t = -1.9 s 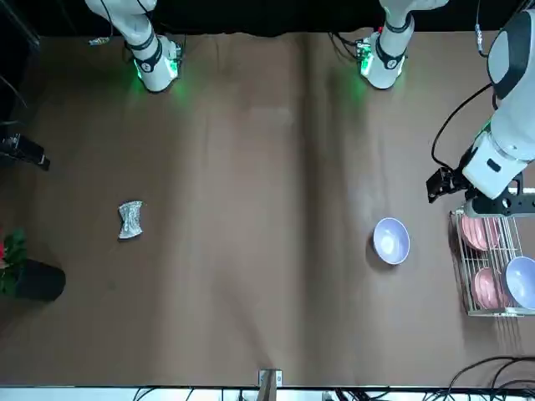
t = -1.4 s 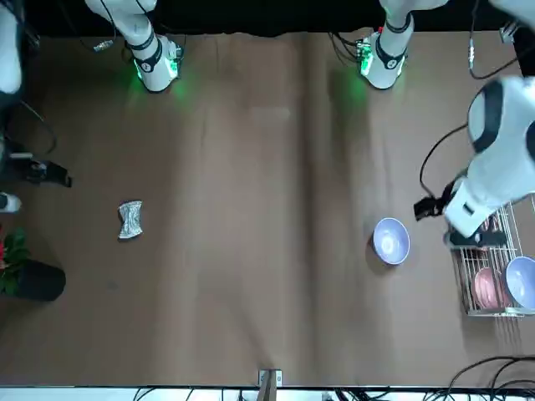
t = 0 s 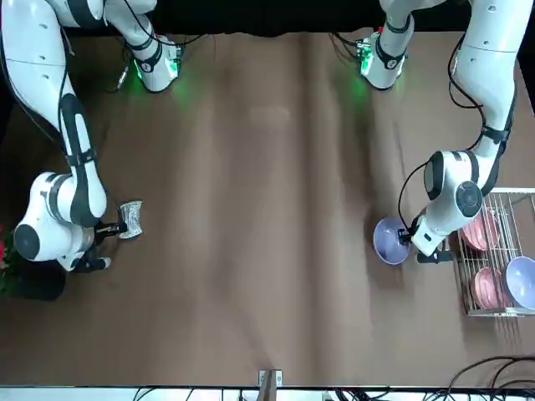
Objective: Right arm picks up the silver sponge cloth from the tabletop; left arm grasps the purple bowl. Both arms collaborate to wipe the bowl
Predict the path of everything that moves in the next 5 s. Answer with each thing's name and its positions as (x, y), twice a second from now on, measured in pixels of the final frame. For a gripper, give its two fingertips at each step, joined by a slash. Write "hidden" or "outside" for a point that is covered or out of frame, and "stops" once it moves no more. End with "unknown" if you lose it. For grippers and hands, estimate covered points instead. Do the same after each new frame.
silver sponge cloth: (130, 220) (130, 220) (130, 219) (131, 216) (128, 224) (134, 232) (174, 238) (214, 224) (236, 212) (244, 209) (247, 210)
purple bowl: (391, 241) (387, 242) (350, 235) (295, 212) (268, 209) (250, 208) stops
left gripper: (126, 230)/(123, 219) (131, 226)/(126, 214) (133, 223)/(130, 218) (134, 221)/(132, 218) (131, 229)/(129, 225) (137, 237)/(135, 234) (176, 244)/(175, 240) (221, 229)/(220, 224) (244, 216)/(243, 212) (252, 212)/(251, 208) (255, 213)/(254, 209)
right gripper: (401, 243)/(399, 231) (398, 239)/(397, 233) (362, 230)/(362, 225) (306, 206)/(305, 201) (279, 204)/(277, 199) (261, 203)/(259, 199) stops

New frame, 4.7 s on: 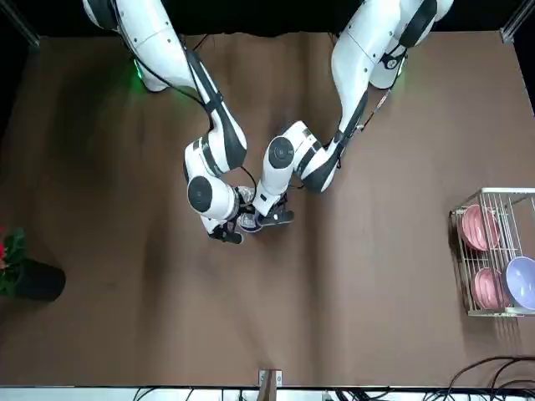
silver sponge cloth: (247, 209) (248, 210) (248, 214) (245, 215) (244, 206) (244, 205) (237, 197) (178, 219) (128, 223) (127, 225) (131, 226)
purple bowl: (250, 210) (250, 210) (251, 212) (251, 213) (250, 211) (250, 211) (251, 211) (260, 222) (321, 235) (375, 237) (392, 234)
left gripper: (254, 211)/(253, 208) (256, 214)/(255, 210) (255, 218)/(254, 214) (251, 220)/(250, 216) (249, 212)/(248, 208) (250, 211)/(249, 207) (243, 206)/(242, 202) (177, 228)/(177, 222) (127, 228)/(126, 224) (125, 229)/(123, 223) (116, 245)/(117, 238)
right gripper: (261, 206)/(259, 201) (261, 206)/(259, 202) (261, 207)/(260, 203) (262, 208)/(260, 204) (261, 206)/(259, 202) (261, 206)/(259, 202) (262, 207)/(260, 203) (271, 218)/(269, 214) (330, 233)/(329, 228) (385, 236)/(384, 231) (402, 238)/(400, 230)

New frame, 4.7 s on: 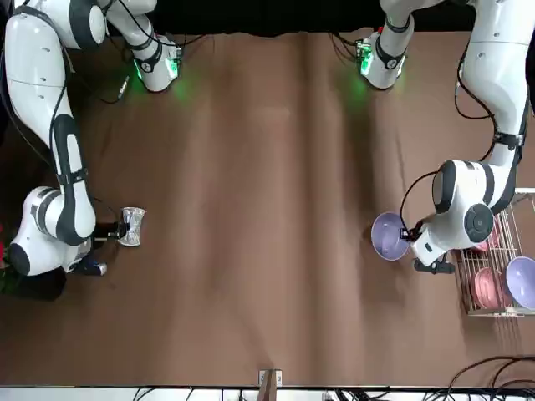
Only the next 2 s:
left gripper: (129, 230)/(126, 223) (108, 249)/(110, 242) (59, 225)/(61, 216) (44, 204)/(46, 195) (30, 186)/(33, 177)
right gripper: (400, 236)/(400, 231) (404, 239)/(402, 228) (425, 232)/(423, 218) (437, 209)/(436, 192) (448, 189)/(447, 169)

